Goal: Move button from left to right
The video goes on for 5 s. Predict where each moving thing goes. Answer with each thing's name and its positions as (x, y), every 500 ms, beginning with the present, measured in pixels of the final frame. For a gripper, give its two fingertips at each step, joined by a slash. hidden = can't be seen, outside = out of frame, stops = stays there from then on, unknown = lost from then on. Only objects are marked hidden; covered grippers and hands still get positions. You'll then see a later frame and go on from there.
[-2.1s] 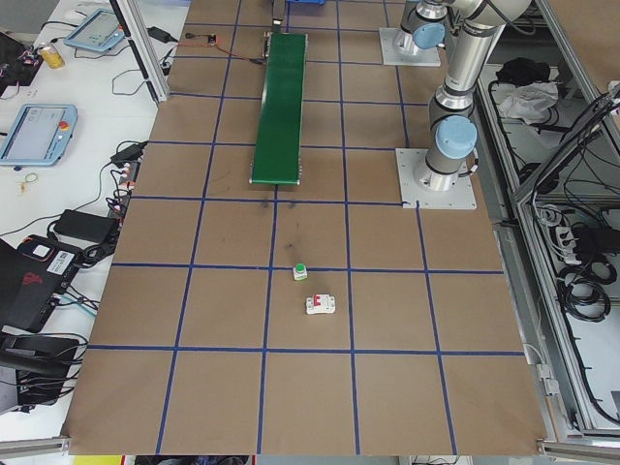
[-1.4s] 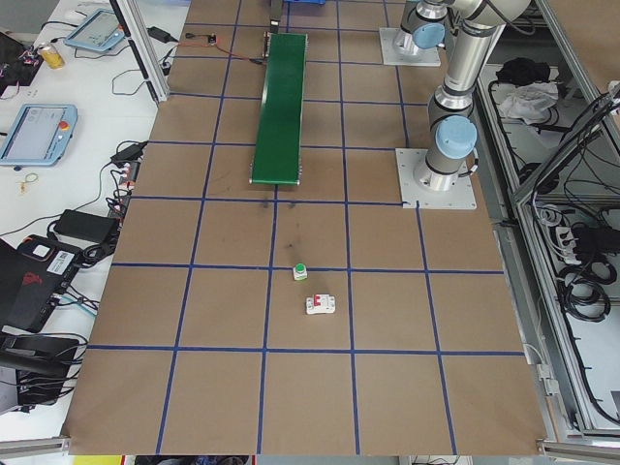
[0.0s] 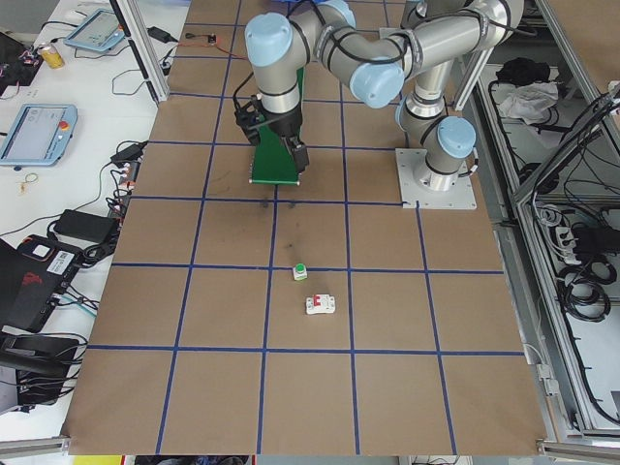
green push button with white body: (300, 272) (300, 272) (300, 272) (300, 272) (300, 272) (300, 272) (300, 272) (300, 272) (300, 272) (299, 249) (297, 219)
right gripper: (302, 171)/(298, 158) (304, 209)/(301, 195) (307, 246)/(303, 232) (307, 273)/(304, 258) (304, 279)/(302, 263) (300, 286)/(300, 268) (299, 288)/(300, 271) (299, 285)/(300, 272) (299, 282)/(300, 272) (299, 256)/(298, 248) (299, 224)/(296, 218)

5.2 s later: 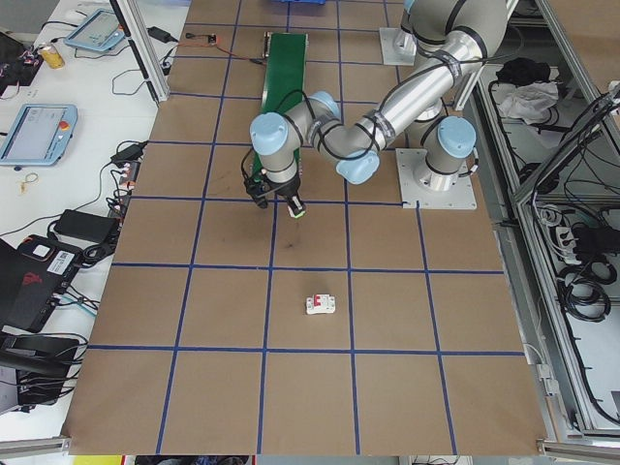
green push button with white body: (296, 208) (292, 181) (287, 154) (283, 138) (280, 144) (278, 148) (279, 147) (280, 142) (281, 132) (282, 123) (283, 112)
right gripper: (298, 212)/(294, 206) (293, 184)/(290, 179) (287, 157)/(286, 151) (283, 140)/(283, 134) (280, 145)/(280, 139) (279, 149)/(278, 144) (283, 151)/(275, 146) (285, 146)/(275, 141) (285, 135)/(278, 127) (284, 124)/(281, 113) (283, 93)/(282, 81)

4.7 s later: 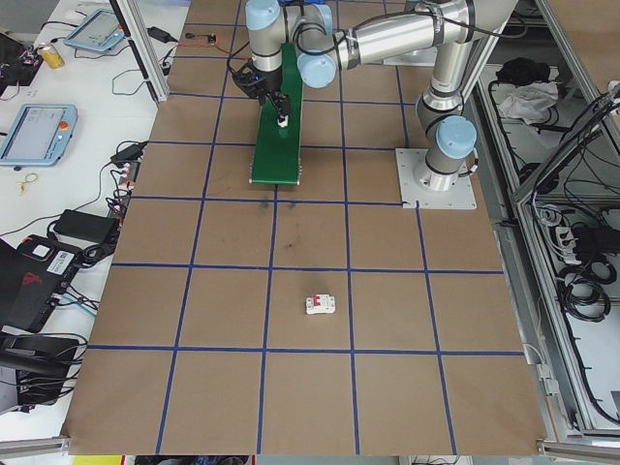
green push button with white body: (283, 119) (283, 108) (284, 96) (286, 86) (286, 77) (287, 68) (288, 60) (289, 55) hidden hidden hidden
right gripper: (284, 119)/(282, 108) (283, 74)/(282, 63) (283, 40)/(284, 30) (288, 31)/(289, 22) (294, 32)/(294, 23) (298, 34)/(298, 24) stops
left gripper: outside outside (280, 41)/(281, 32) (282, 44)/(283, 35) (282, 47)/(284, 38) (283, 49)/(286, 41) (285, 54)/(288, 48) (286, 57)/(290, 51) outside outside outside

